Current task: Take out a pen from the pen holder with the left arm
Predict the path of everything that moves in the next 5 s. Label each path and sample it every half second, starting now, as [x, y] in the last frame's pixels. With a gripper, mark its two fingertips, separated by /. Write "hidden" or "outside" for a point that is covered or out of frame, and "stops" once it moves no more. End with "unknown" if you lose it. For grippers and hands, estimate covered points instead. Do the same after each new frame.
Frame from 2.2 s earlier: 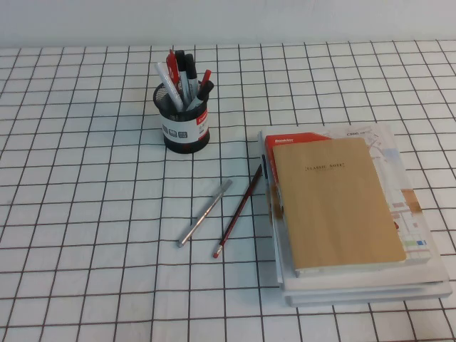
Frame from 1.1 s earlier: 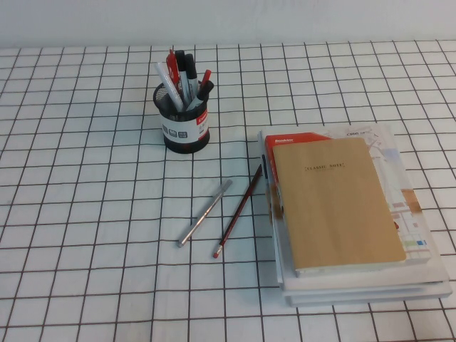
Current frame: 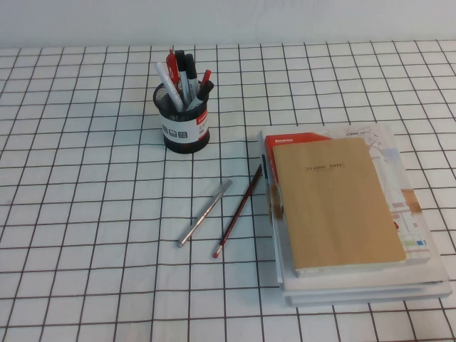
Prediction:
black robot gripper: outside outside outside outside [14, 207]/[0, 184] [114, 124]/[94, 101] [157, 82]/[138, 71] [167, 60]/[149, 48] [171, 63]/[154, 52] [174, 67]/[157, 57] [173, 65]/[159, 59]

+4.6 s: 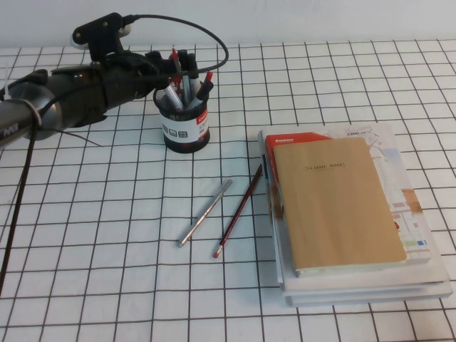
white paint marker: [176, 100] [176, 100] [170, 85] [175, 61] [147, 120] [144, 173] [169, 200] [177, 207] [181, 208] [189, 210] [189, 210]
black robot gripper: [174, 68]/[157, 58] [173, 65]/[159, 60] [174, 45]/[160, 41] [175, 6]/[160, 7] [166, 71]/[151, 69] [177, 129]/[164, 126] [204, 163]/[197, 158] [211, 174]/[204, 169] [216, 177]/[209, 172] [223, 180]/[240, 167] [217, 171]/[238, 157]

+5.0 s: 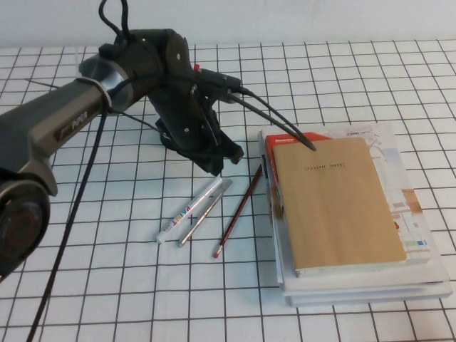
black robot gripper: [217, 171]/[238, 157] [203, 114]/[214, 97] [140, 193]/[146, 149] [80, 306]/[84, 236] [55, 327]/[50, 244] outside outside outside outside outside outside

